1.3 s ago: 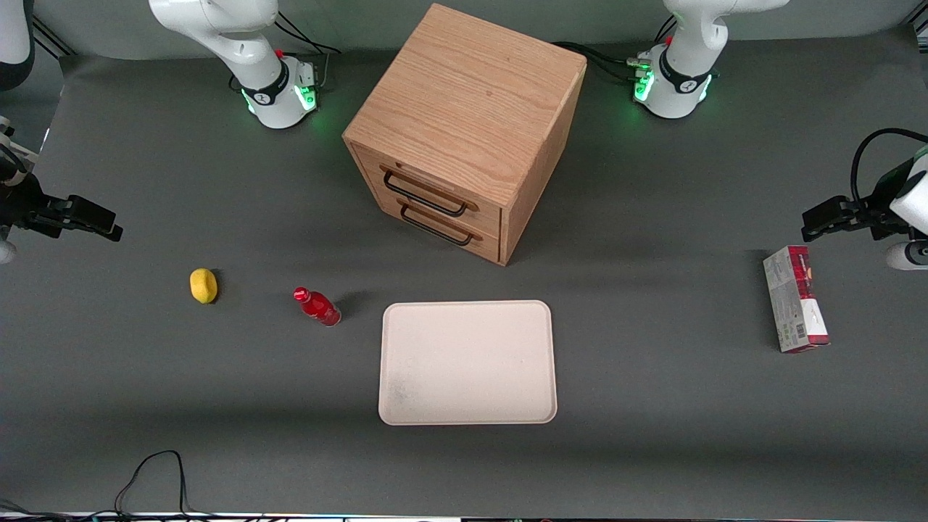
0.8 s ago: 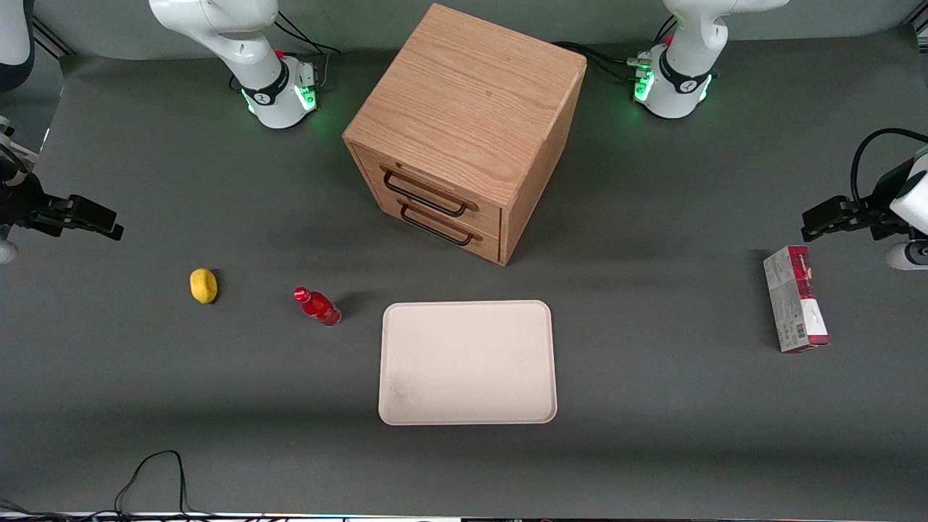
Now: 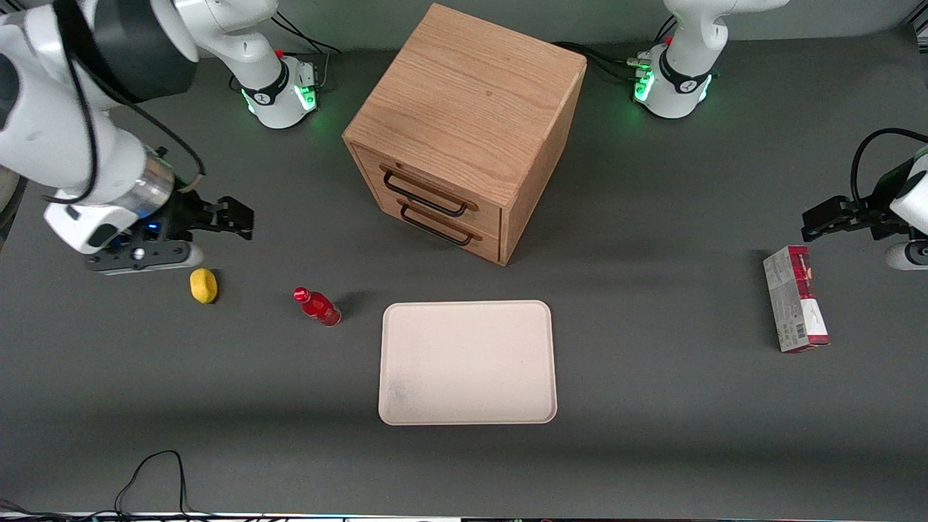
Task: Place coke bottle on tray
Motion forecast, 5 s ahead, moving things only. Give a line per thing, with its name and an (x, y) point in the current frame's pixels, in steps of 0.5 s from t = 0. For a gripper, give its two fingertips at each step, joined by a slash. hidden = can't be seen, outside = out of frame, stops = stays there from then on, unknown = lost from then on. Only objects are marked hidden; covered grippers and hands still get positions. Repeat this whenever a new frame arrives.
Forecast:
red coke bottle: (319, 307) (319, 307) (319, 307) (319, 307) (319, 307) (319, 307) (318, 308) (314, 309) (283, 292) (256, 278) (309, 306)
gripper: (193, 241)/(248, 235) (225, 264)/(276, 258) (259, 288)/(303, 284) (281, 299)/(324, 294) (283, 298)/(325, 293) (284, 299)/(325, 294) (298, 299)/(314, 297) (295, 300)/(309, 298) (239, 274)/(257, 272) (222, 261)/(242, 259) (279, 296)/(298, 292)

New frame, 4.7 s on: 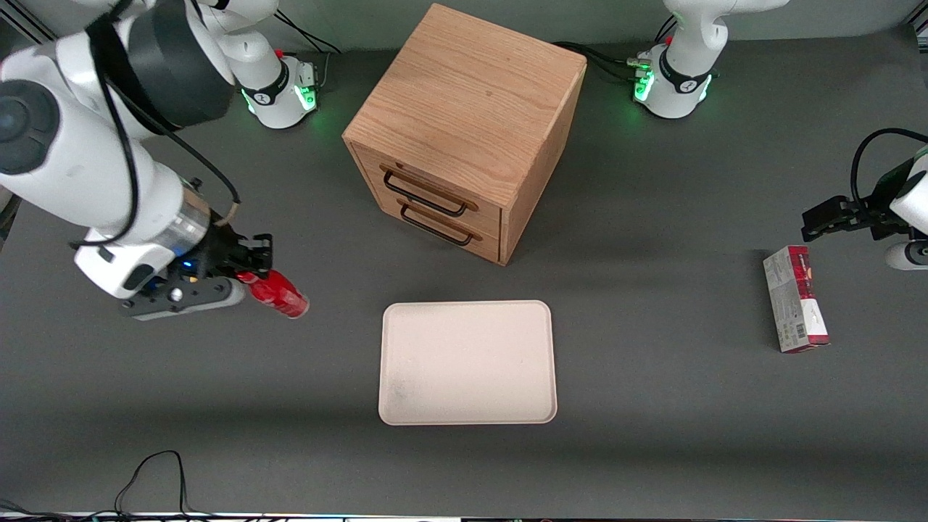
red coke bottle: (276, 294) (339, 316) (373, 338) (389, 361) (395, 370) stops
gripper: (248, 278)/(267, 275) (314, 300)/(333, 295) (357, 317)/(375, 311) (375, 351)/(390, 345) (385, 365)/(400, 360) (376, 368)/(408, 358) (358, 359)/(405, 345) (288, 289)/(345, 276) (165, 264)/(225, 257) (96, 248)/(153, 244) (71, 238)/(128, 238)

